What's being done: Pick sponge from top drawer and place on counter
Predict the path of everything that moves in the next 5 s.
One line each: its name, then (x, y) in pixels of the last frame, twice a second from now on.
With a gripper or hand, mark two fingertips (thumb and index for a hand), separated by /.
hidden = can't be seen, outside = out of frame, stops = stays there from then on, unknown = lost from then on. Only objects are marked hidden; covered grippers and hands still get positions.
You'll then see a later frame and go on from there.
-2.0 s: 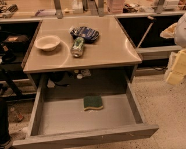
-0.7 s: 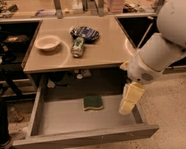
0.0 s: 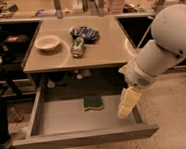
robot gripper: (121, 117)/(119, 71) (111, 116)/(111, 74) (105, 115)/(106, 77) (101, 114)/(103, 79) (99, 114)/(100, 81) (96, 116)/(98, 83) (94, 117)/(96, 85) (94, 118)/(95, 87) (93, 119)/(93, 90) (92, 115)/(93, 95) (92, 112)/(93, 99)
human hand: outside outside outside (1, 85)/(0, 88) (2, 85)/(0, 88) (4, 85)/(1, 88) (6, 86)/(2, 88) (7, 88)/(3, 90) (1, 91)/(0, 93) (1, 92)/(0, 94) outside

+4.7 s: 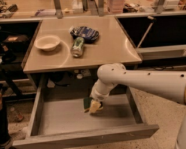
green and yellow sponge: (93, 104) (93, 105) (95, 102) (100, 97) (106, 86) (113, 74) (116, 62) (116, 51) (110, 47) (104, 45) (100, 45)
robot gripper: (92, 113)/(92, 97) (92, 112)/(93, 99) (94, 109)/(95, 97) (98, 103)/(99, 91) (104, 93)/(105, 80) (110, 80)/(112, 68) (113, 68)/(114, 56) (113, 57)/(114, 46) (107, 53)/(109, 41) (102, 51)/(103, 40) (98, 50)/(99, 40)

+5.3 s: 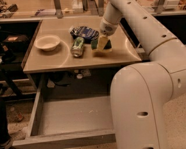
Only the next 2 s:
green and yellow sponge: (101, 46) (103, 46) (106, 46) stops
robot gripper: (99, 51)/(100, 41) (101, 51)/(102, 41) (104, 50)/(105, 41) (104, 50)/(105, 41) (104, 50)/(105, 39)

